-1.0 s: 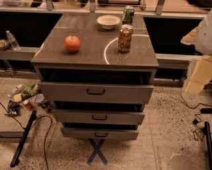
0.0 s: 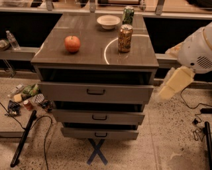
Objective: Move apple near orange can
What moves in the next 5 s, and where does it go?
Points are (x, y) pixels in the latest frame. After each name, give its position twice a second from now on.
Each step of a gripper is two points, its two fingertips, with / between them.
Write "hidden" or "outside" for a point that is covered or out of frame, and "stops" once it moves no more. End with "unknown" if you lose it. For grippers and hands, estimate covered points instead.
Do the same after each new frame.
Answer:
red apple: (72, 44) (72, 44) (72, 44) (72, 44) (72, 44) (72, 44) (72, 44) (72, 44) (72, 44) (76, 42) (81, 41)
robot gripper: (157, 99)/(166, 52) (127, 92)/(146, 52) (96, 86)/(126, 52) (89, 79)/(118, 51) (82, 72)/(109, 50) (73, 62)/(98, 46) (60, 47)/(83, 36) (58, 48)/(77, 39) (60, 48)/(78, 40) (67, 47)/(82, 41) (73, 46)/(87, 40)

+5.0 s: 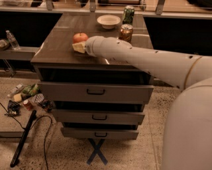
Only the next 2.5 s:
red apple: (81, 41) (98, 38) (112, 47) (116, 49) (121, 49) (121, 49)
robot gripper: (73, 46)/(87, 40) (89, 43)/(105, 38) (102, 51)/(120, 47) (106, 53)/(124, 50) (111, 53)/(130, 50) (106, 55)/(140, 50)

